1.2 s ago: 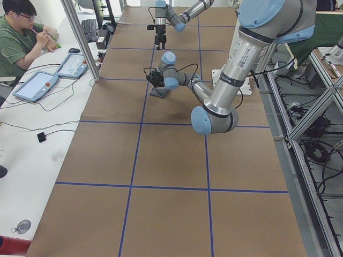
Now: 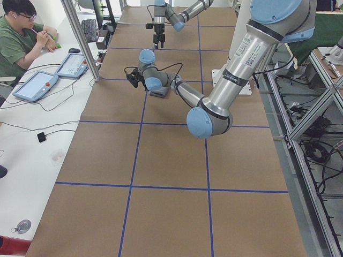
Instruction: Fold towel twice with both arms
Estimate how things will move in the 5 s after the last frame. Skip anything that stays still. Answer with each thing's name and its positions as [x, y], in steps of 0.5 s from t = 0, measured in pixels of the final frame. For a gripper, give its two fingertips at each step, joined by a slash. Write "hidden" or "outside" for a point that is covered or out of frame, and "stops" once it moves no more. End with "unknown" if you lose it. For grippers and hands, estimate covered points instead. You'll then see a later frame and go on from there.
robot's left gripper: [146, 90]/[137, 80] [129, 101]/[125, 88] [118, 133]/[121, 119] [118, 153]/[127, 139] [134, 176]/[142, 160] [139, 180]/[146, 163] [151, 175]/[157, 158] [154, 183]/[160, 164] stops
robot's right gripper: [157, 49]/[162, 47] [150, 40]/[154, 38] [148, 27]/[149, 21] [153, 11]/[154, 6] [158, 8]/[159, 3] [167, 3]/outside [172, 2]/outside [175, 4]/[176, 1] [175, 4]/[176, 0] [174, 2]/outside [173, 2]/outside

